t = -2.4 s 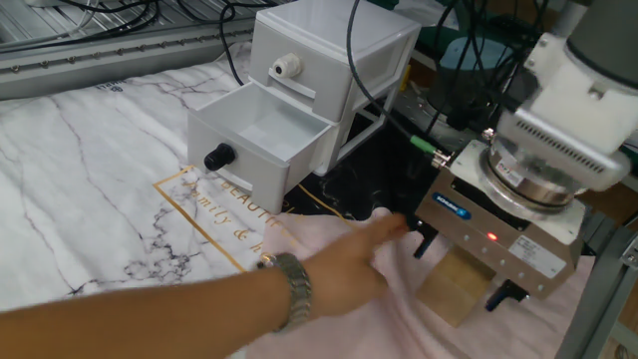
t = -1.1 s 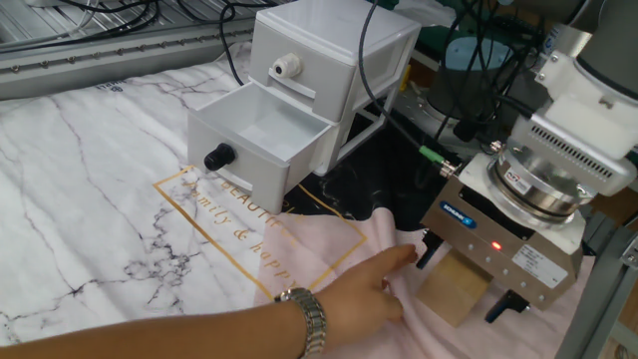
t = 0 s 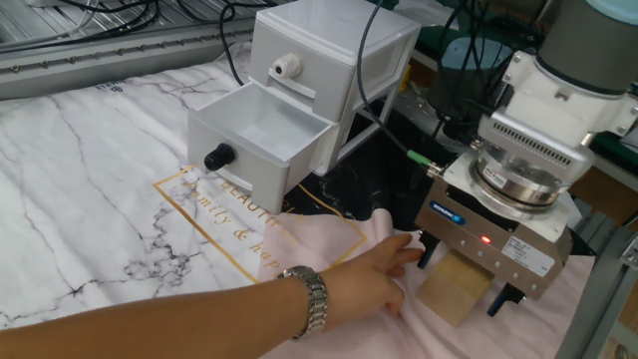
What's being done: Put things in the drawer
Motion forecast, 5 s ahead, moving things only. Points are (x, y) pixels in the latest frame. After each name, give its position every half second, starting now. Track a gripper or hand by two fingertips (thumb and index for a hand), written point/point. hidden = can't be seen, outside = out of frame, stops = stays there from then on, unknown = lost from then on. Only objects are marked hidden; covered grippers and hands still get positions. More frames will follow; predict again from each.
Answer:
wooden cube: (454, 288) (451, 287) (451, 287) (457, 290) (455, 289) (460, 288) (476, 285) (473, 282) (471, 270) (466, 223) (450, 194)
robot gripper: (422, 266)/(490, 314) (412, 263)/(478, 309) (412, 266)/(474, 309) (427, 272)/(484, 312) (429, 273)/(480, 311) (435, 271)/(483, 309) (458, 255)/(508, 291) (453, 253)/(507, 285) (449, 244)/(504, 271) (445, 198)/(499, 223) (436, 165)/(486, 192)
human hand: (381, 255)/(411, 237) (370, 250)/(400, 233) (368, 253)/(399, 235) (378, 255)/(408, 240) (384, 259)/(416, 243) (356, 242)/(385, 228) (266, 196)/(304, 193) outside outside outside outside

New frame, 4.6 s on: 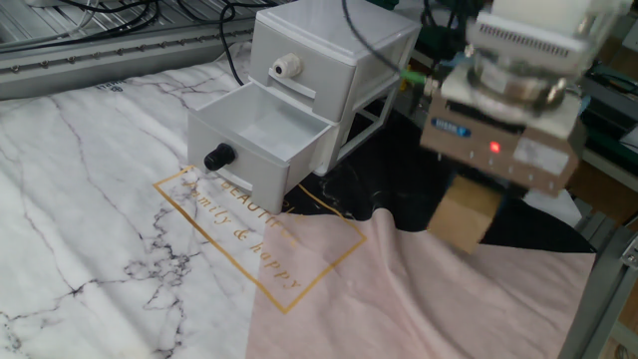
wooden cube: (465, 213) (447, 189) (447, 188) (447, 187) (442, 183) (438, 178) (439, 175) (422, 169) (383, 142) (337, 116) (289, 106)
robot gripper: (445, 188)/(497, 212) (434, 160)/(483, 187) (434, 158)/(483, 187) (434, 157)/(483, 186) (431, 153)/(479, 183) (429, 146)/(475, 179) (430, 143)/(475, 177) (415, 135)/(460, 170) (371, 108)/(418, 144) (328, 82)/(372, 117) (282, 71)/(325, 110)

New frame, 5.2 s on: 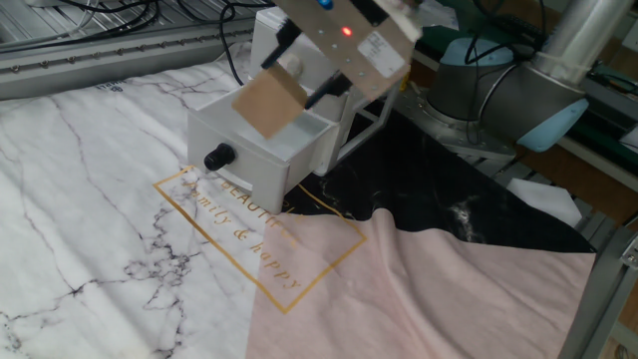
wooden cube: (270, 102) (270, 91) (271, 91) (273, 101) (274, 110) (275, 110) (273, 118) (271, 135) (262, 137) stops
robot gripper: (264, 67)/(306, 107) (262, 61)/(302, 96) (262, 62)/(303, 95) (263, 73)/(304, 104) (262, 84)/(305, 112) (262, 85)/(305, 111) (260, 88)/(305, 112) (267, 92)/(316, 114) (285, 109)/(334, 132) (317, 149)/(361, 173) (340, 169)/(378, 194)

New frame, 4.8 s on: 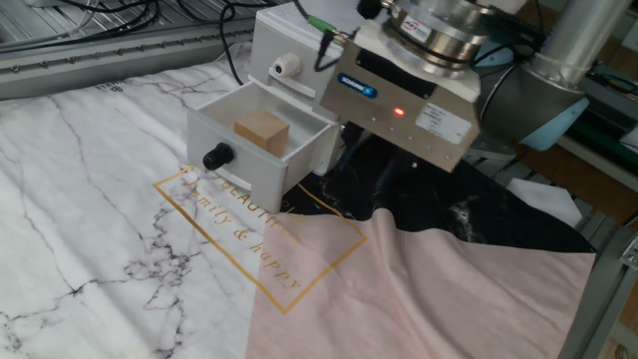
robot gripper: (337, 173)/(376, 195) (345, 164)/(381, 191) (315, 163)/(354, 188) (271, 194)/(311, 222) (270, 208)/(308, 237) (275, 212)/(313, 241) (275, 223)/(315, 252) (270, 219)/(308, 249) (263, 205)/(299, 238) (261, 200)/(297, 233) (231, 185)/(270, 218)

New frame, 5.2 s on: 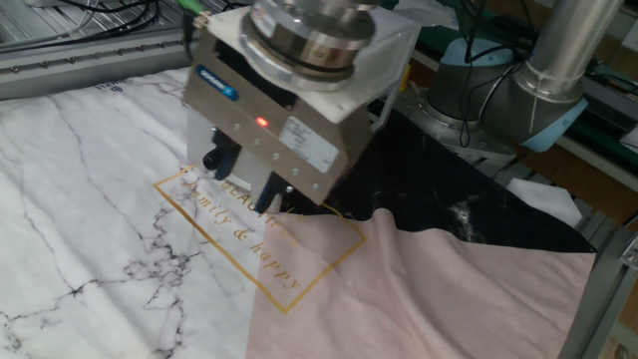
robot gripper: (219, 178)/(259, 211) (216, 175)/(252, 208) (143, 191)/(181, 224) (83, 199)/(127, 230) (80, 170)/(142, 195) (102, 168)/(165, 189) (130, 168)/(189, 187) (141, 160)/(197, 180) (143, 154)/(198, 175) stops

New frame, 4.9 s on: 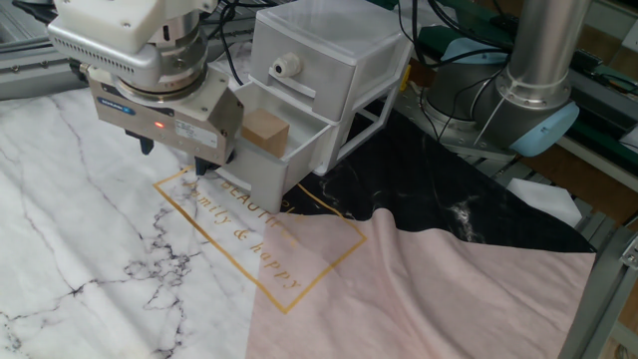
wooden cube: (262, 135) (264, 134) (266, 133) (268, 131) (270, 130) (272, 128) stops
white drawer with black knob: (259, 145) (262, 143) (265, 142) (267, 141) (270, 139) (272, 138) stops
robot gripper: (146, 154)/(200, 175) (150, 150)/(204, 171) (155, 146)/(207, 168) (158, 143)/(209, 166) (161, 140)/(212, 163) (164, 138)/(215, 161) (167, 137)/(217, 160) (166, 140)/(216, 163) (161, 156)/(210, 177) (167, 151)/(216, 175) (176, 146)/(223, 170)

